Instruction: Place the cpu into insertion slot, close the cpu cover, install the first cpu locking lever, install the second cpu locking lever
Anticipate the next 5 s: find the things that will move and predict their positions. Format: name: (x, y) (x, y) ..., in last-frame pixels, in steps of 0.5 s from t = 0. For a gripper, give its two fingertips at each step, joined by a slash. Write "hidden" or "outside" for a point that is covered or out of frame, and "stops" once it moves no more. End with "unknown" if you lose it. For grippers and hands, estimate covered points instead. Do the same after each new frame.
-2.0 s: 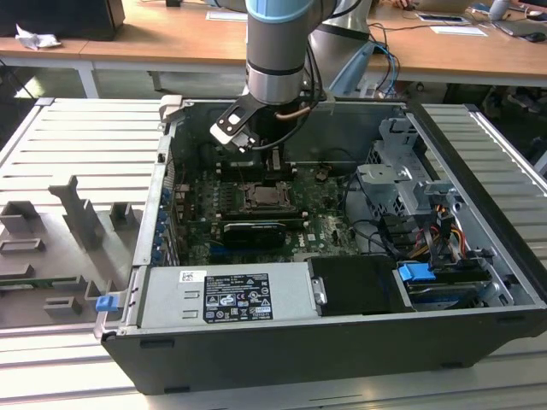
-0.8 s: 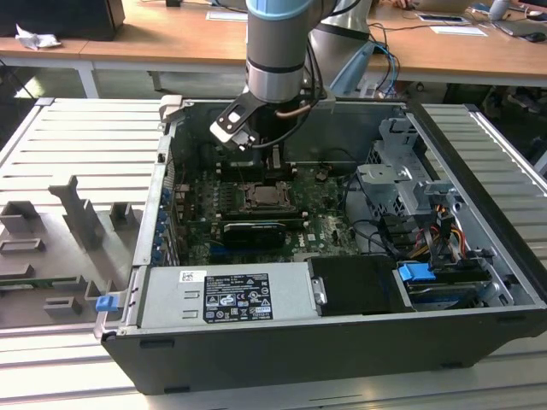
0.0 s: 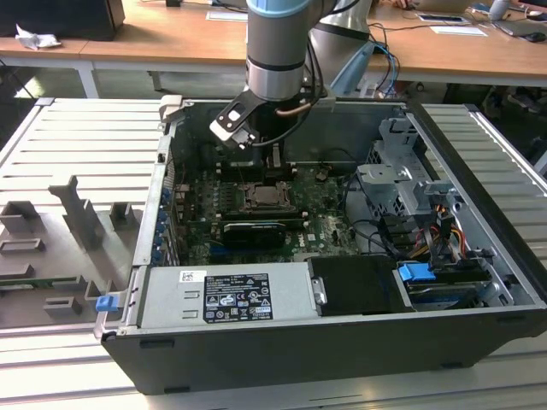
gripper: (269, 184)/(269, 184) (269, 183)/(269, 183) (269, 182)/(269, 182) (269, 179)/(269, 179) (270, 175)/(270, 175) (270, 169)/(270, 169) (271, 163)/(271, 162) stops

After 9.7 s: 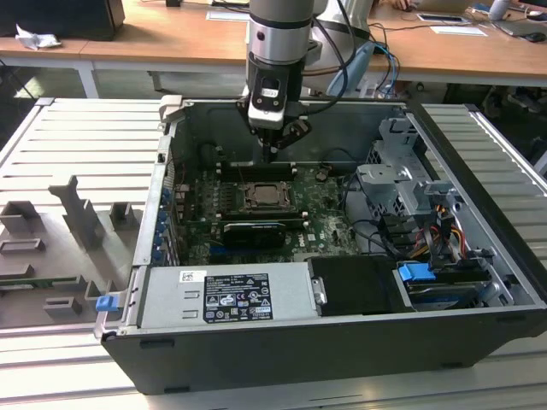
gripper: (269, 162)/(269, 162) (269, 162)/(268, 162) (269, 162)/(268, 162) (268, 162)/(268, 162) (268, 162)/(268, 162) (268, 162)/(267, 162) (267, 163)/(267, 163) (264, 163)/(264, 163) (265, 163)/(265, 163) (262, 164)/(261, 164) (250, 164)/(250, 164)

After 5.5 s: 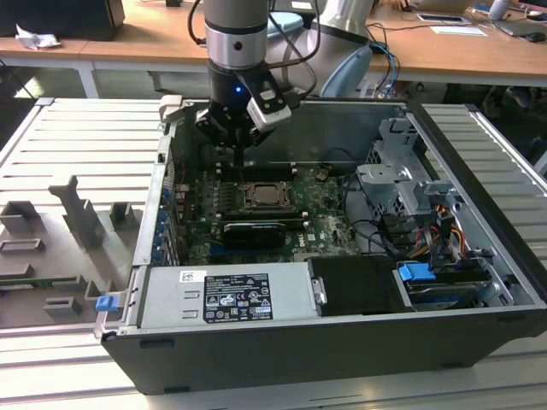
metal cpu locking lever: (241, 174) (241, 174) (241, 174) (241, 174) (242, 174) (242, 174) (243, 173) (244, 173) (249, 174) (254, 174) (259, 175)
gripper: (238, 165)/(238, 165) (230, 166)/(230, 166) (228, 167)/(228, 167) (228, 165)/(228, 165) (228, 164)/(227, 164) (230, 163)/(230, 163) (236, 163)/(236, 163) (237, 163)/(237, 163) (245, 164)/(244, 164) (258, 164)/(258, 164) (260, 167)/(260, 167)

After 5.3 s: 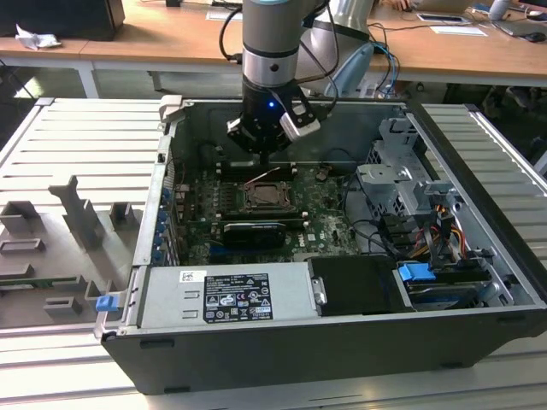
gripper: (262, 168)/(262, 168) (264, 170)/(263, 170) (265, 170)/(265, 170) (267, 170)/(267, 170) (268, 170)/(268, 171) (270, 172)/(269, 172) (271, 174)/(271, 174) (272, 176)/(271, 176) stops

